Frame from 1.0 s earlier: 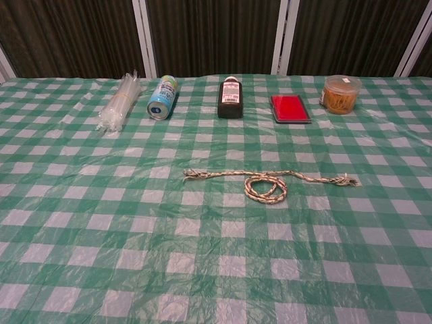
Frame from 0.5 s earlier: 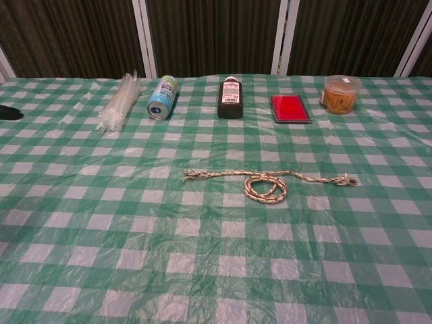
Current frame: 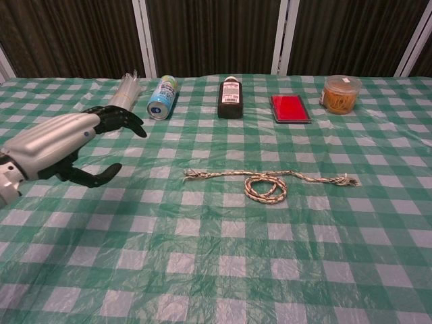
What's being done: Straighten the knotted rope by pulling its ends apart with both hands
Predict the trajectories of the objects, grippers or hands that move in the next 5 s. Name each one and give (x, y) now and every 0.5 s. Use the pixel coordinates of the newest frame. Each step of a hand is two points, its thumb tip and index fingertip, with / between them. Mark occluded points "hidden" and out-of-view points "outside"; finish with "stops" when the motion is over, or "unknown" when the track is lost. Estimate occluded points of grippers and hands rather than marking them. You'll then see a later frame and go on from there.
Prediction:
beige braided rope: (269, 184) (269, 184) (269, 184) (269, 184) (269, 184) (269, 184) (266, 184) (263, 184) (258, 184) (255, 184) (254, 184)
left robot hand: (120, 165)/(145, 136) (165, 171)/(177, 159) (183, 176)/(192, 165) (190, 179)/(197, 168) (195, 181)/(200, 172) (193, 178)/(196, 172) (188, 174)/(190, 169) (182, 175)/(185, 171) (177, 174)/(179, 170) (174, 174)/(177, 169) (173, 174)/(176, 169)
right robot hand: outside outside outside outside outside outside outside (411, 196)/(389, 165) (357, 183)/(345, 165) (332, 180)/(326, 170) (326, 183)/(323, 175)

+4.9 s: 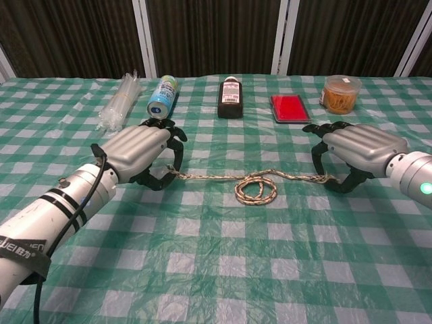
beige braided rope: (254, 184) (254, 185) (259, 180) (271, 180) (261, 184) (251, 160) (252, 178) (254, 190) stops
left robot hand: (173, 174)/(176, 169) (171, 173)/(173, 168) (151, 164)/(153, 159) (111, 161)/(113, 156) (59, 155)/(61, 151) (34, 160)/(36, 155) (36, 168)/(38, 164) (38, 176)/(48, 160) (34, 173)/(53, 125) (0, 135)/(16, 86) outside
right robot hand: (325, 183)/(322, 175) (327, 184)/(325, 178) (358, 163)/(356, 158) (431, 151)/(431, 146) outside outside outside outside outside outside outside

